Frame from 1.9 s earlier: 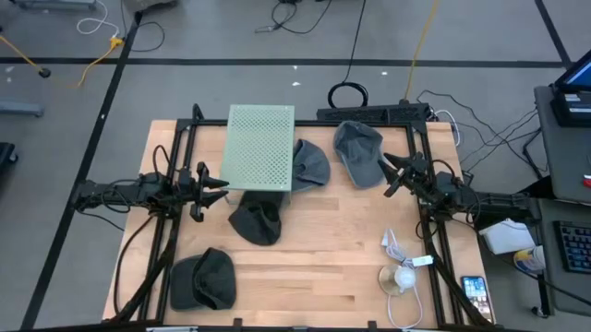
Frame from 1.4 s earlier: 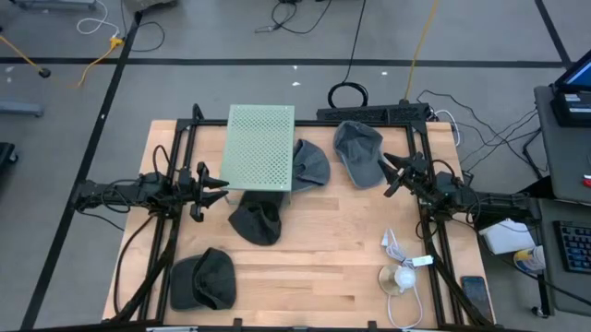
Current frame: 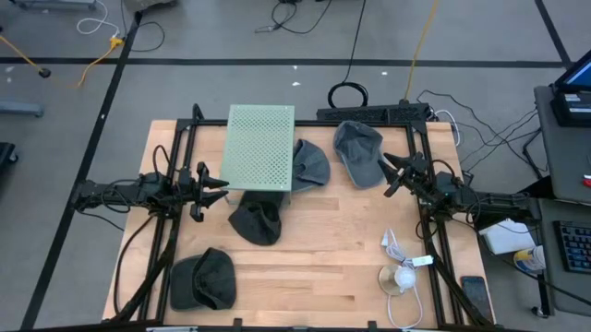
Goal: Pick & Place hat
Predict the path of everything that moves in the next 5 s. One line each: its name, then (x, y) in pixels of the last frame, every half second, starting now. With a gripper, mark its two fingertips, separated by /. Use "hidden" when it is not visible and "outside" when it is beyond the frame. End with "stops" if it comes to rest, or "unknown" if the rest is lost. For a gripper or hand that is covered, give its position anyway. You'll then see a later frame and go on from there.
robot's right gripper: (378, 161)/(384, 155) (378, 161)/(383, 155) (378, 161)/(383, 155) (379, 160)/(384, 154) (376, 163)/(381, 156) (368, 164)/(373, 158) (361, 156)/(367, 150) (363, 147)/(372, 144) (362, 158)/(371, 155) (364, 161)/(373, 158) (357, 148)/(365, 145)

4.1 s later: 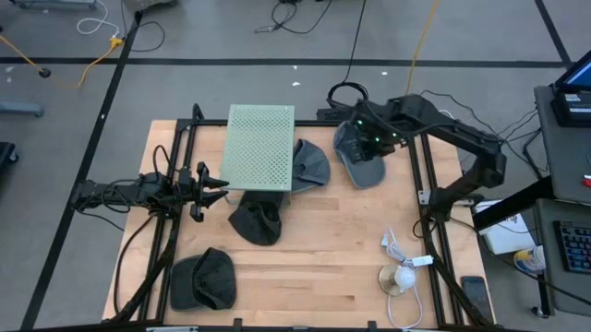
grey baseball cap: (359, 152) (359, 152) (359, 152) (359, 152) (359, 152) (359, 152) (359, 152) (359, 152) (360, 152) (361, 145) (353, 123)
robot's right gripper: (363, 159)/(372, 156) (365, 162)/(373, 158) (355, 144)/(364, 141) (352, 144)/(360, 143) (343, 157)/(351, 155) (347, 168)/(355, 166) (349, 177)/(357, 175) (353, 180)/(360, 177) (355, 179)/(358, 178) (359, 172)/(360, 172) (362, 154)/(363, 154)

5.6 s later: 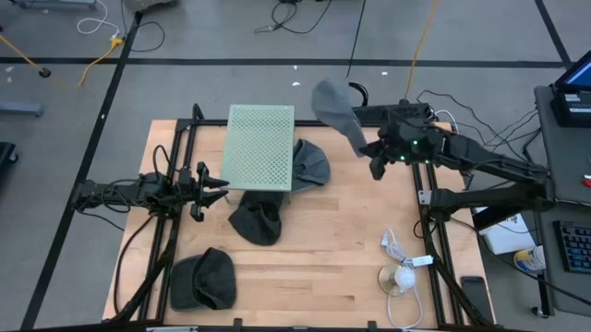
grey baseball cap: (336, 112) (328, 112) (326, 115) (325, 117) (325, 118) (328, 118) (335, 118) (342, 118) (361, 117) (369, 126) (362, 136)
robot's left gripper: (229, 184)/(229, 193) (229, 184)/(229, 193) (229, 184)/(229, 193) (229, 184)/(229, 192) (228, 183)/(227, 191) (220, 169)/(220, 177) (221, 156)/(221, 164) (243, 151)/(244, 160) (272, 146)/(274, 154) (300, 149)/(300, 156) (319, 150)/(319, 156)
robot's right gripper: (359, 148)/(359, 148) (351, 152)/(351, 152) (350, 154)/(350, 154) (350, 156)/(350, 156) (349, 157)/(349, 156) (349, 157)/(349, 157) (351, 163)/(351, 163) (361, 161)/(361, 160) (374, 160)/(373, 160) (378, 164)/(378, 164) (376, 166)/(376, 165)

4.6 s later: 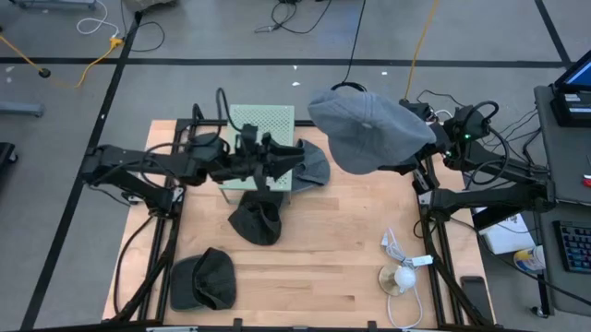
grey baseball cap: (370, 128) (360, 138) (352, 148) (352, 153) (348, 138) (322, 133) (284, 137) (271, 142) (276, 148) (280, 154) (307, 162)
robot's left gripper: (305, 150)/(305, 156) (319, 149)/(319, 156) (319, 153)/(319, 160) (320, 169)/(318, 174) (315, 170)/(314, 171) (292, 156)/(292, 156) (249, 163)/(249, 164) (223, 172)/(223, 172) (234, 178)/(234, 178) (241, 177)/(241, 177) (244, 173)/(243, 174)
robot's right gripper: (379, 165)/(378, 164) (373, 167)/(372, 166) (358, 175)/(357, 174) (357, 174)/(356, 173) (352, 169)/(348, 163) (358, 177)/(345, 163) (347, 169)/(340, 158) (338, 148)/(336, 137) (316, 149)/(315, 137) (312, 162)/(309, 149) (322, 160)/(321, 159)

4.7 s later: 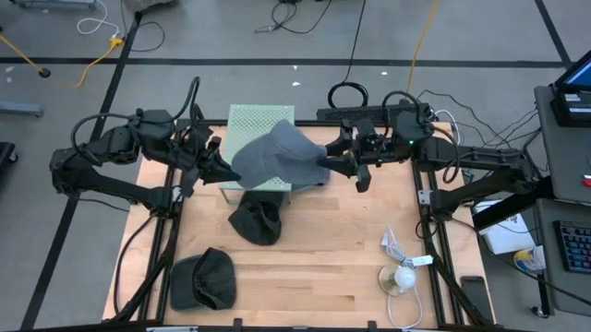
grey baseball cap: (282, 157) (323, 165) (365, 174) (332, 187) (319, 182) (292, 165) (271, 156) (261, 171) (261, 172) (266, 180) (263, 179)
robot's left gripper: (242, 176)/(242, 176) (244, 172)/(243, 175) (244, 171)/(242, 178) (245, 167)/(243, 174) (246, 165)/(244, 172) (232, 157)/(230, 166) (227, 147)/(226, 156) (231, 142)/(231, 153) (257, 143)/(256, 162) (269, 151)/(268, 167) (267, 159)/(267, 159)
robot's right gripper: (316, 161)/(314, 153) (331, 164)/(331, 163) (354, 171)/(353, 170) (356, 170)/(355, 169) (338, 162)/(338, 160) (304, 149)/(303, 148) (279, 137)/(279, 136) (271, 150)/(271, 149) (273, 155)/(273, 154) (274, 160)/(274, 159) (274, 160)/(273, 158)

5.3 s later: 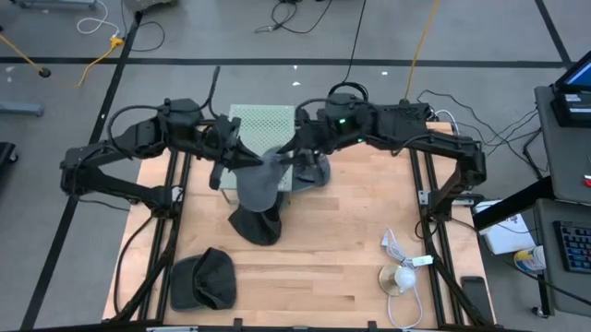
grey baseball cap: (260, 178) (257, 167) (254, 157) (252, 153) (256, 155) (260, 159) (261, 159) (261, 155) stops
robot's left gripper: (263, 161)/(262, 161) (255, 155)/(254, 156) (252, 144)/(252, 144) (253, 137)/(253, 137) (250, 139)/(250, 139) (252, 146)/(252, 146) (252, 140)/(252, 142) (249, 121)/(250, 131) (249, 118)/(254, 126) (260, 143)/(266, 147) (277, 166)/(284, 168)
robot's right gripper: (280, 161)/(278, 153) (317, 153)/(314, 139) (321, 149)/(318, 136) (319, 149)/(316, 136) (319, 149)/(316, 136) (319, 149)/(316, 136) (319, 149)/(316, 136) (319, 150)/(316, 137) (311, 146)/(311, 135) (299, 160)/(299, 149) (321, 133)/(324, 121)

